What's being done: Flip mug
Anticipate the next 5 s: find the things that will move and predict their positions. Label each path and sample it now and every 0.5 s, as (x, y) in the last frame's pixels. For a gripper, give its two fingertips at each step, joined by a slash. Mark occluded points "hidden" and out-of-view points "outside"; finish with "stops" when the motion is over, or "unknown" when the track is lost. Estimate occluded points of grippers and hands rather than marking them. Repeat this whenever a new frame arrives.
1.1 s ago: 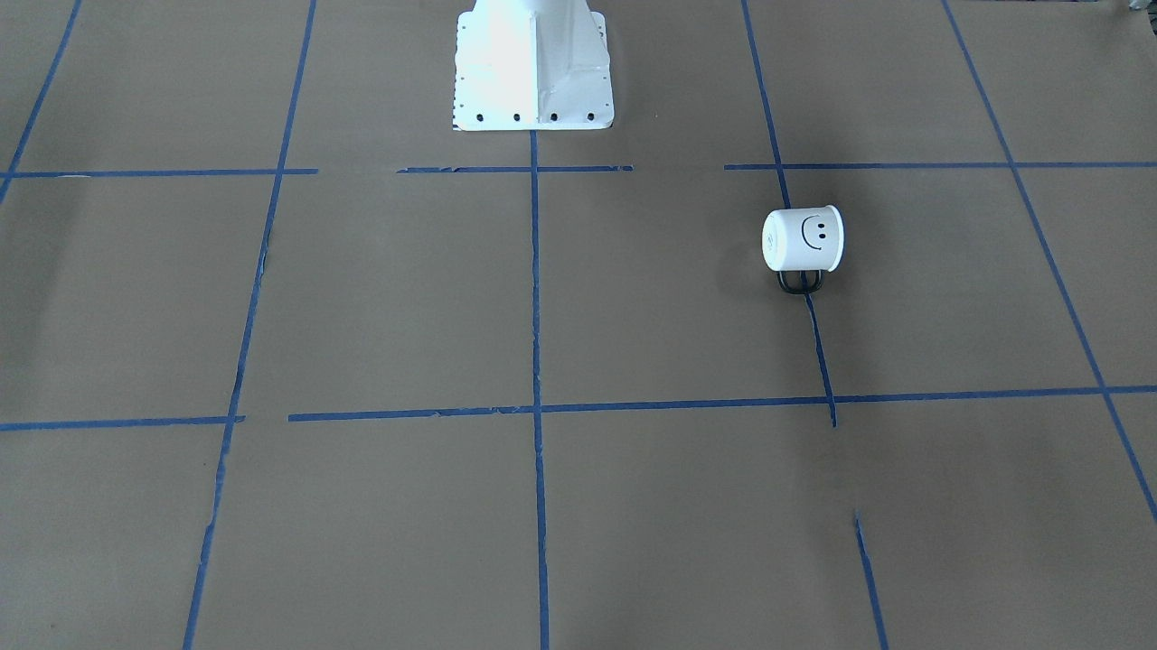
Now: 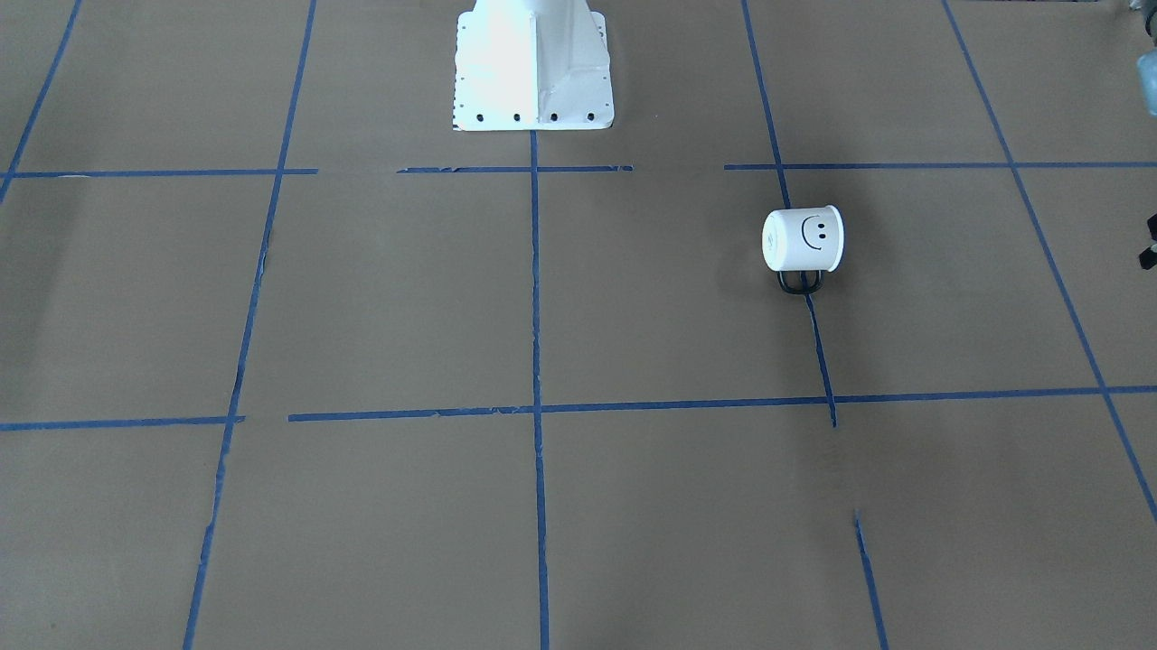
white smiley mug: (803, 242) (803, 242) (803, 242) (803, 242) (803, 242) (756, 254) (706, 266) (656, 279) (615, 306) (578, 302) (542, 293)
robot's left gripper: outside/(1151, 263) (1053, 276)/(996, 264) (933, 239)/(895, 225) (855, 230)/(828, 209) (829, 239)/(806, 214) (798, 243)/(786, 229) (730, 231)/(729, 229) (643, 278)/(641, 277) (563, 318)/(559, 319) (500, 323)/(496, 325) (518, 303)/(513, 305)

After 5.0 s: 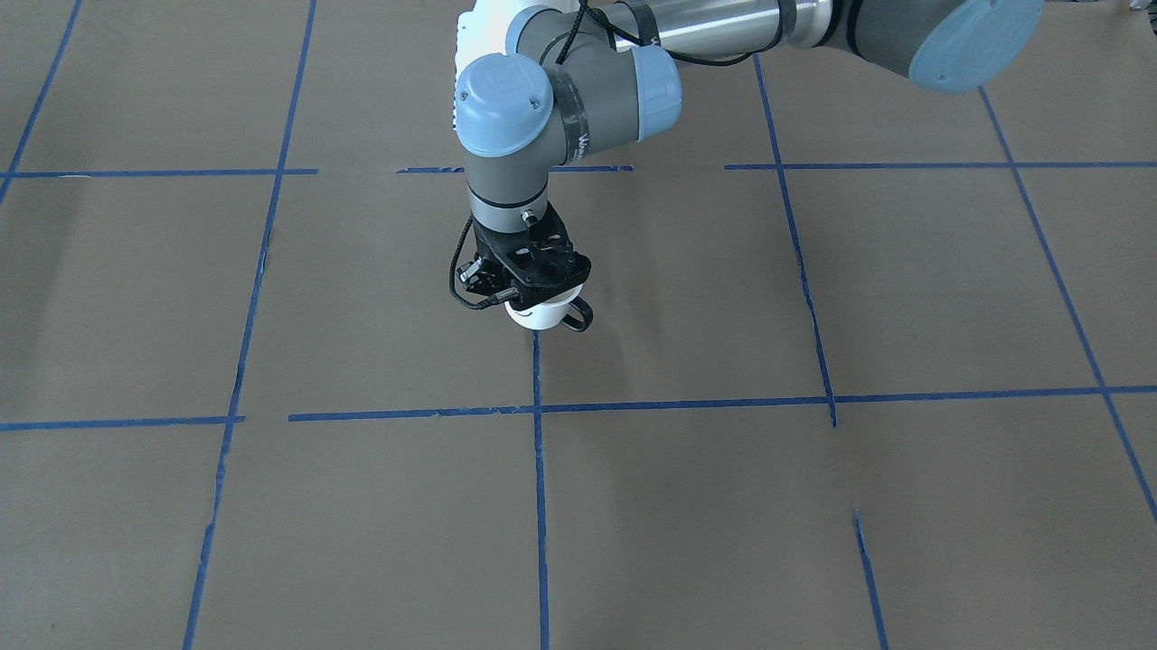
robot's left gripper: (518, 302)/(513, 304) (516, 291)/(512, 293) (513, 294)/(509, 296) (521, 306)/(517, 308) (541, 297)/(490, 321) (627, 259)/(558, 272) (894, 272)/(815, 270) outside/(1108, 254) outside outside outside

